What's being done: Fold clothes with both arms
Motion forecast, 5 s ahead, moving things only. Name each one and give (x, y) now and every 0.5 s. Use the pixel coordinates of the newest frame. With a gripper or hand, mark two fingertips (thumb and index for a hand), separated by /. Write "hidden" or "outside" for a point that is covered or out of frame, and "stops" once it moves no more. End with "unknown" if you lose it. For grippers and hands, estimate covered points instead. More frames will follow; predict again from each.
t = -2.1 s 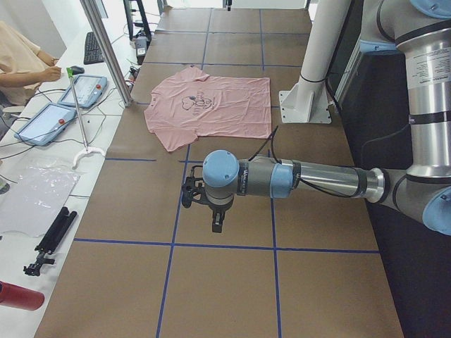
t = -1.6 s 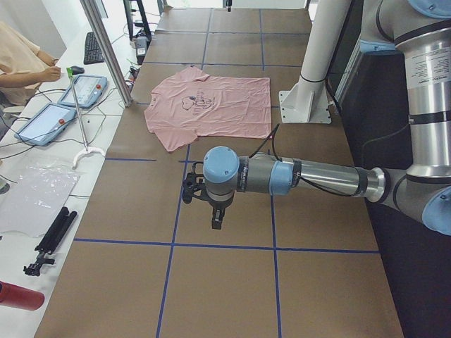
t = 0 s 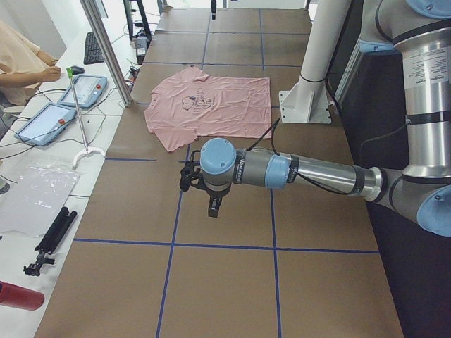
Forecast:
human hand on the left: (59, 68)/(61, 73) (40, 90)/(40, 95) (20, 111)/(19, 116) stops
robot's left gripper: (214, 210)/(220, 186) (211, 208)/(217, 184) (209, 205)/(216, 181) (209, 204)/(216, 180) (209, 204)/(216, 180) (208, 204)/(216, 180) (208, 203)/(216, 179) (209, 199)/(217, 175) (210, 198)/(217, 174) stops
robot's right gripper: (209, 23)/(210, 20) (190, 41)/(193, 37) (182, 63)/(188, 59) (184, 69)/(188, 65) (185, 67)/(189, 64) (187, 68)/(191, 65) (188, 69)/(191, 66) (190, 68)/(190, 68) (189, 71)/(189, 71) (184, 79)/(184, 79) (182, 84)/(185, 81)

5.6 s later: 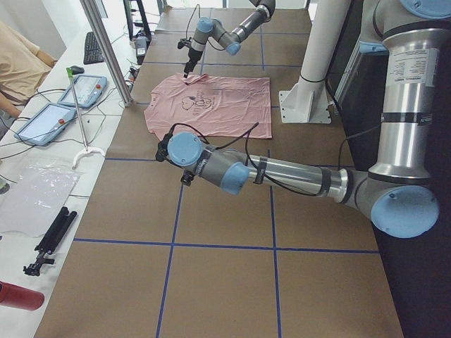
robot's left gripper: (192, 177)/(202, 155) (181, 151)/(187, 133) (161, 162)/(168, 148) (159, 160)/(165, 147) (165, 157)/(169, 147) (167, 150)/(167, 150) (170, 136)/(170, 135) (175, 121)/(175, 121) (172, 118)/(172, 118) (172, 118)/(173, 113) (194, 109)/(195, 102)
robot's right gripper: (185, 79)/(191, 73) (197, 68)/(201, 64) (209, 56)/(212, 54) (211, 54)/(214, 52) (211, 55)/(214, 52) (211, 55)/(214, 53) (211, 55)/(214, 53) (212, 56)/(215, 53) (212, 56)/(215, 54) (213, 58)/(217, 55) (235, 72)/(240, 71)

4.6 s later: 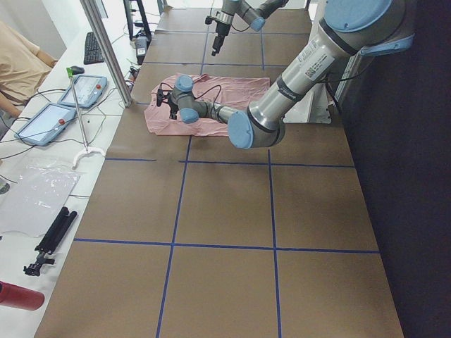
robot's left gripper: (174, 117)/(174, 111) (195, 109)/(196, 102) (198, 108)/(198, 101) (198, 108)/(199, 101) (199, 109)/(199, 101) (199, 109)/(199, 102) (199, 111)/(199, 103) (199, 112)/(199, 104) (200, 111)/(200, 103) (222, 114)/(220, 106) (253, 127)/(248, 117)
robot's right gripper: (214, 59)/(218, 56) (239, 74)/(244, 72) (255, 79)/(260, 76) (260, 81)/(265, 78) (262, 82)/(266, 78) (263, 81)/(267, 78) (265, 82)/(269, 78) (267, 82)/(269, 80) stops

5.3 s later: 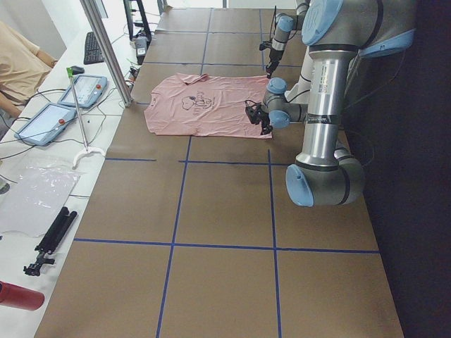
pink T-shirt: (209, 106) (209, 106) (209, 106) (211, 106) (212, 105) (214, 105) (212, 106) (207, 107) (200, 107) (193, 107) (191, 108)
robot's left gripper: (261, 134)/(256, 125) (269, 137)/(264, 128) (272, 139)/(267, 131) (271, 139)/(268, 134) (270, 135)/(270, 134) (278, 121)/(278, 121) (276, 112)/(275, 112) (237, 120)/(237, 120) (207, 121)/(207, 121) (194, 124)/(194, 123) (173, 129)/(173, 129)
robot's right gripper: (268, 79)/(268, 79) (268, 79)/(268, 79) (268, 79)/(268, 79) (267, 79)/(268, 79) (267, 78)/(267, 78) (270, 72)/(270, 72) (262, 66)/(262, 66) (228, 68)/(228, 68) (200, 64)/(200, 64) (186, 68)/(186, 68) (179, 74)/(179, 74)

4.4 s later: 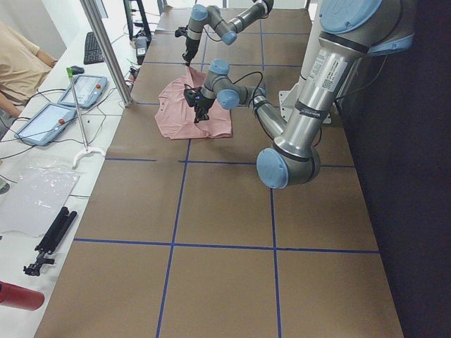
robot's left gripper: (197, 123)/(197, 122) (176, 129)/(176, 129) (167, 128)/(167, 128) (165, 132)/(165, 131) (165, 133)/(165, 132) (173, 132)/(170, 118) (183, 121)/(180, 105) (185, 118)/(181, 102) stops
robot's right gripper: (188, 67)/(188, 67) (180, 73)/(180, 73) (179, 75)/(179, 75) (180, 77)/(180, 77) (179, 80)/(182, 77) (181, 76)/(187, 70) (202, 75)/(209, 71) (209, 78)/(216, 75) (213, 79)/(221, 76) (217, 81)/(223, 79) (218, 82)/(224, 80)

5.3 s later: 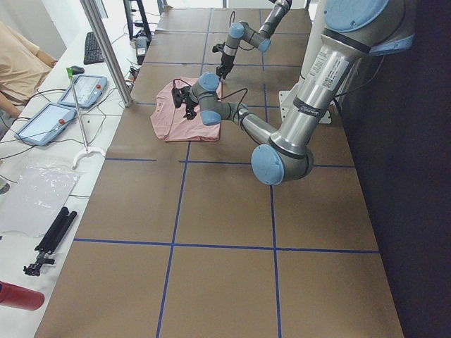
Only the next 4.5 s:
pink T-shirt: (187, 111) (189, 109) (191, 107) (204, 102) (221, 94) (225, 94) (229, 94) stops
human hand on the left: (22, 113)/(20, 118) (22, 113)/(20, 118) (22, 113)/(20, 118) (25, 105)/(25, 110) (29, 94)/(30, 99) outside outside outside (23, 66)/(26, 71) outside
robot's left gripper: (185, 117)/(181, 101) (185, 117)/(181, 100) (185, 116)/(181, 100) (186, 114)/(182, 97) (187, 112)/(183, 95) (199, 110)/(194, 93) (228, 118)/(221, 104) (233, 128)/(227, 116) (234, 131)/(229, 120) (232, 126)/(231, 125)
robot's right gripper: (219, 82)/(223, 80) (221, 81)/(221, 81) (224, 77)/(224, 77) (237, 68)/(238, 68) (266, 68)/(266, 68) (269, 69)/(273, 67) (248, 56)/(257, 55) (239, 57)/(249, 56) stops

